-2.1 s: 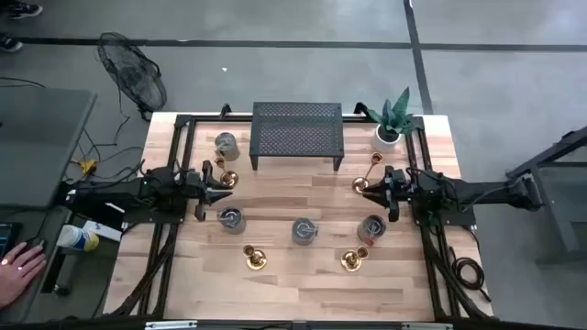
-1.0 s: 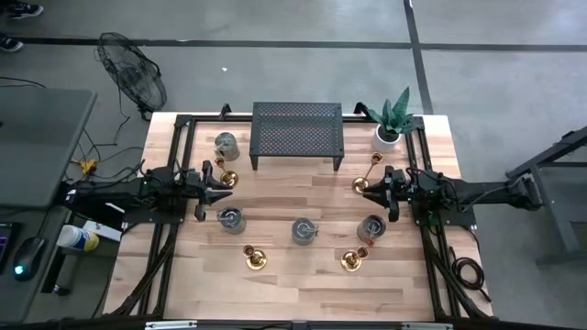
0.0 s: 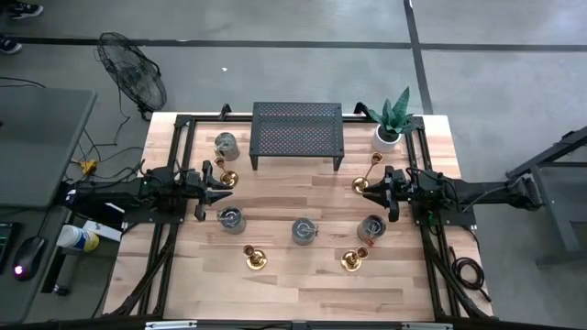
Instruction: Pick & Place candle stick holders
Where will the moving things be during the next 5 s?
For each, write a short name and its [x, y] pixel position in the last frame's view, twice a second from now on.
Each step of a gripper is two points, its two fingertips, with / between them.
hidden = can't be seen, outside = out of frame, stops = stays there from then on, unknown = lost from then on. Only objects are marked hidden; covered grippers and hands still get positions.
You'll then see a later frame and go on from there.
robot's right gripper: [362, 196]/[362, 191] [362, 196]/[362, 191] [362, 196]/[362, 191] [362, 196]/[362, 191] [363, 198]/[362, 194] [366, 188]/[366, 184] [374, 175]/[376, 171] [367, 175]/[372, 166] [363, 170]/[370, 159] stops

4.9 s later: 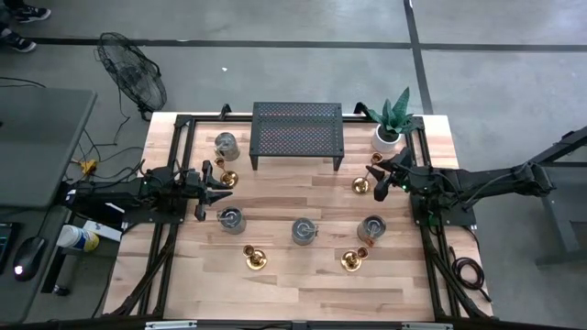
tall gold candlestick holder: [367, 174] [367, 174] [367, 174] [363, 158] [358, 138] [350, 119] [340, 99] [333, 91] stops
robot's right gripper: [365, 167]/[369, 162] [367, 165]/[368, 163] [367, 164]/[367, 164] [374, 150]/[374, 150] [361, 125]/[361, 125] [349, 106]/[349, 105] [341, 84]/[341, 83] [330, 76]/[330, 76] stops

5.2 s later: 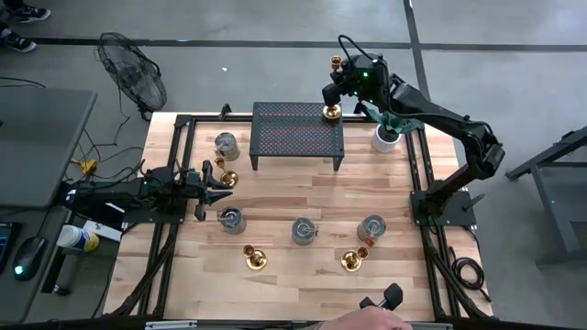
robot's right gripper: [332, 75]/[332, 75] [329, 76]/[330, 75] [328, 77]/[329, 76] [328, 78]/[330, 77] [329, 77]/[331, 76] [327, 79]/[333, 75] [328, 84]/[334, 80] [332, 94]/[337, 90] [337, 117]/[346, 110] [348, 148]/[356, 139] [367, 187]/[370, 177]

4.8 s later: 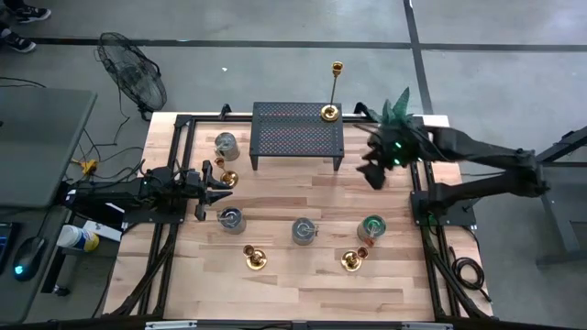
short gold candlestick holder: [354, 258] [354, 258] [354, 258] [354, 258] [354, 258] [354, 258] [355, 259] [354, 255] [347, 226] [344, 185] [343, 136]
robot's right gripper: [357, 170]/[361, 160] [378, 213]/[379, 203] [382, 255]/[377, 243] [360, 264]/[353, 252] [353, 265]/[348, 256] [355, 264]/[351, 257] [354, 263]/[352, 259] [352, 260]/[352, 259] [343, 230]/[343, 229] [343, 178]/[343, 177] [340, 128]/[341, 128]

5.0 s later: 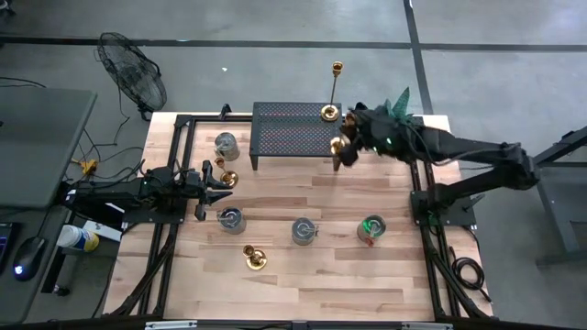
short gold candlestick holder: [343, 136] [331, 114] stops
robot's right gripper: [340, 128]/[341, 128] [328, 108]/[329, 107] [330, 108]/[331, 107] [330, 106]/[331, 106] [331, 107]/[332, 106] [332, 107]/[333, 107] [330, 108]/[331, 107] [331, 108]/[332, 108] [330, 108]/[333, 107] [328, 109]/[334, 105] [326, 111]/[335, 105]

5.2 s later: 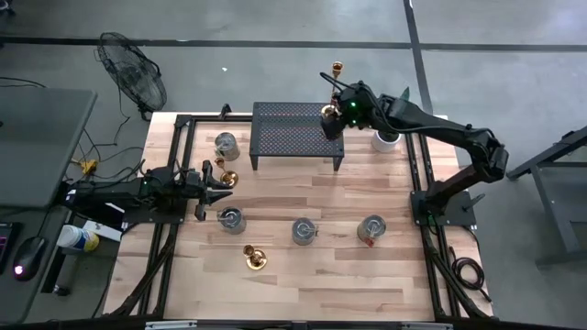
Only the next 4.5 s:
robot's right gripper: [328, 117]/[337, 110] [340, 131]/[348, 124] [352, 146]/[356, 135] [364, 167]/[368, 156] [379, 189]/[386, 182] [382, 215]/[391, 209] [381, 225]/[391, 220] [381, 225]/[391, 220] [388, 222]/[394, 219] [388, 221]/[392, 219]

